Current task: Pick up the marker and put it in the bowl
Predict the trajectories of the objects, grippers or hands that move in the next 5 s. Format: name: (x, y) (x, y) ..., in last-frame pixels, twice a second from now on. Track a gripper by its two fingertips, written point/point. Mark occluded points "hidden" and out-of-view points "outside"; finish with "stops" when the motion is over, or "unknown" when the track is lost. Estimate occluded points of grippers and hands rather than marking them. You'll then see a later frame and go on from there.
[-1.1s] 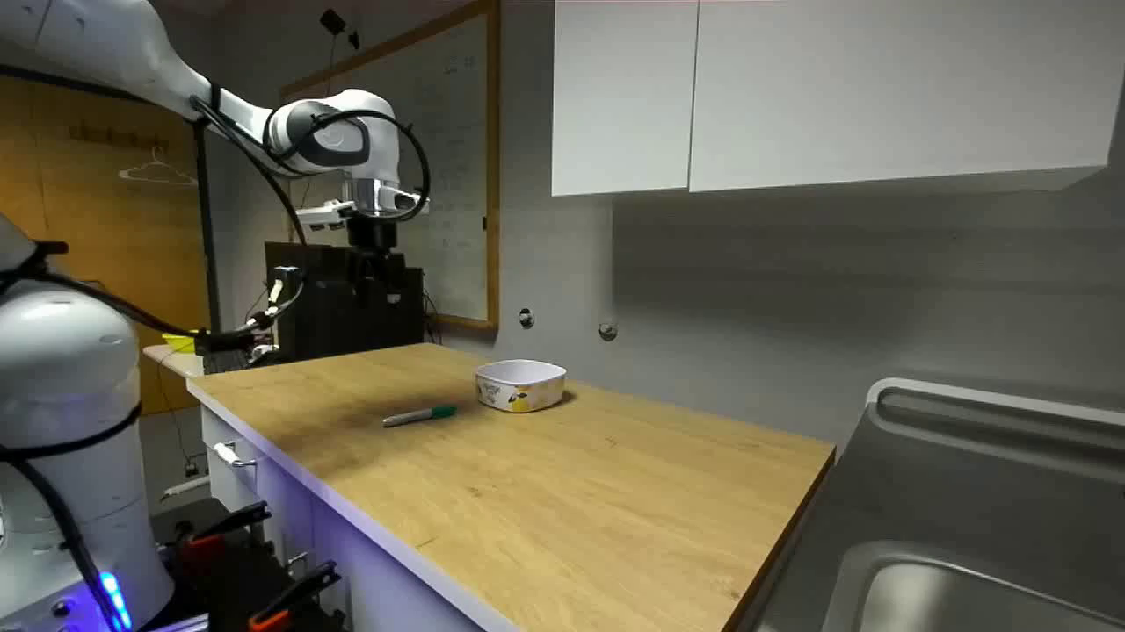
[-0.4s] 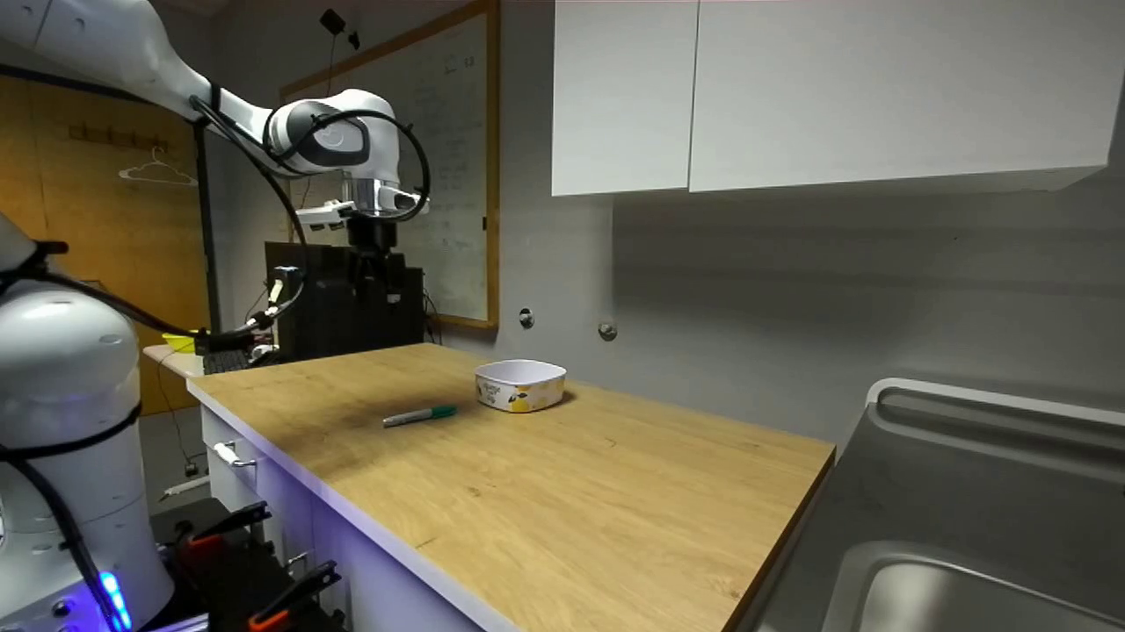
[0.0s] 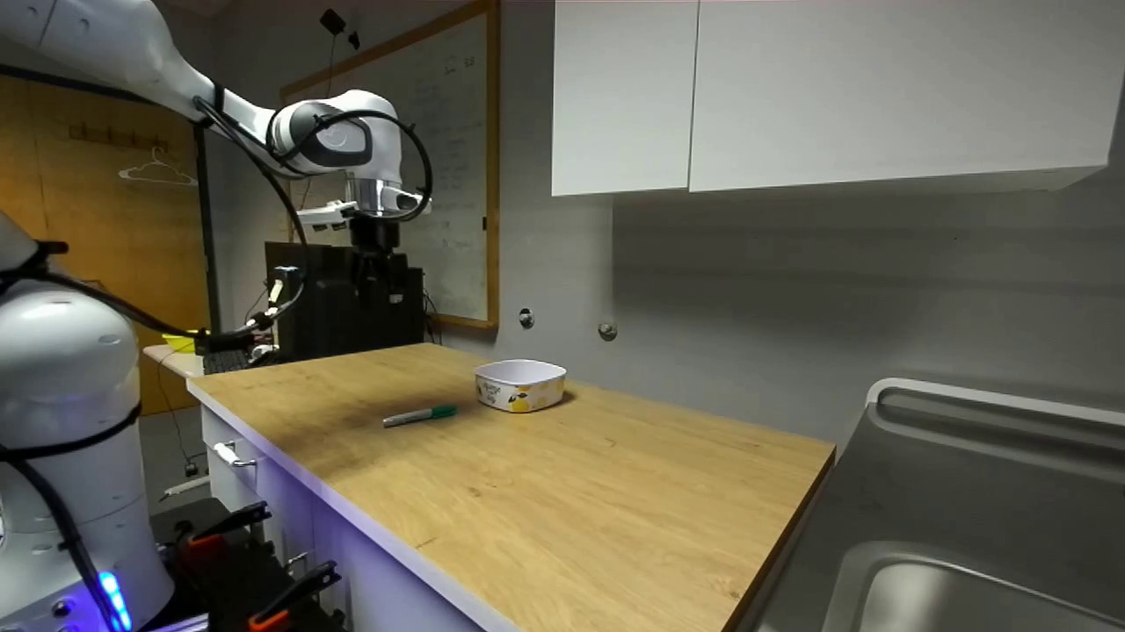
gray marker with green cap: (418, 416) (418, 416) (418, 416) (418, 416) (418, 416) (419, 416) (422, 417) (425, 419) (427, 419) (424, 396) (426, 340)
gripper: (394, 315)/(368, 310) (412, 323)/(385, 319) (427, 359)/(401, 352) (434, 387)/(408, 378) (437, 390)/(412, 378) (444, 408)/(419, 394) (444, 417)/(419, 402) (440, 427)/(422, 416) (434, 423)/(429, 420) (434, 407)/(428, 404) (431, 338)/(425, 337)

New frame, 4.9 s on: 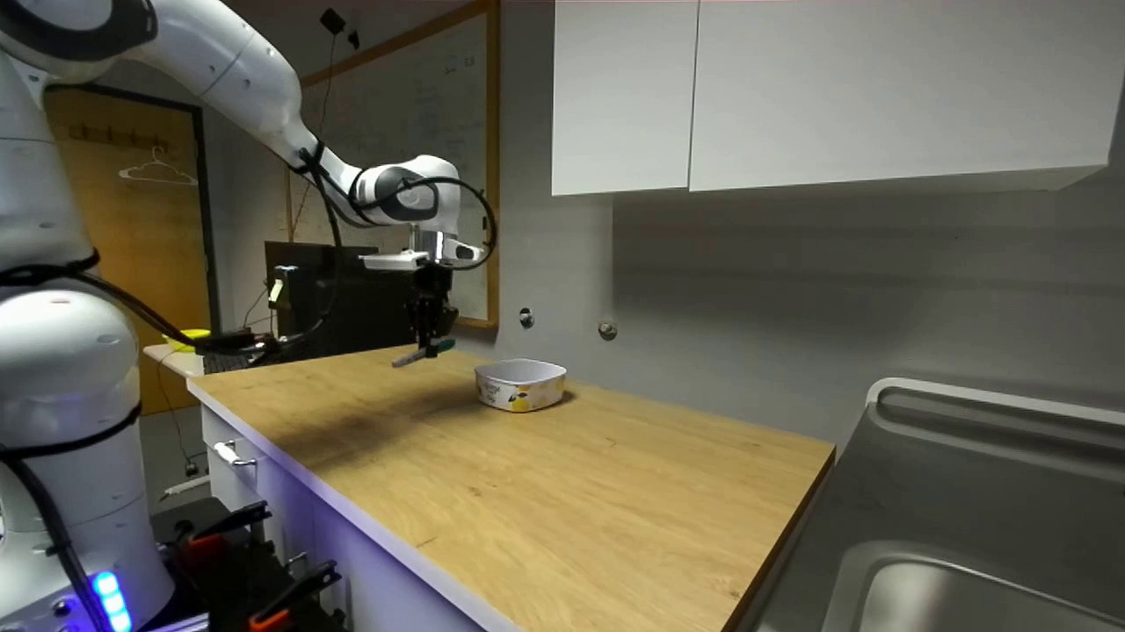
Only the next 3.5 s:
gray marker with green cap: (424, 353) (434, 304) (469, 286) (509, 304) (519, 330) (522, 346) hidden hidden
gripper: (432, 358)/(426, 356) (436, 297)/(430, 297) (476, 286)/(470, 287) (515, 304)/(508, 305) (524, 330)/(518, 331) (528, 346)/(522, 346) (535, 345)/(516, 346) (539, 335)/(511, 336)

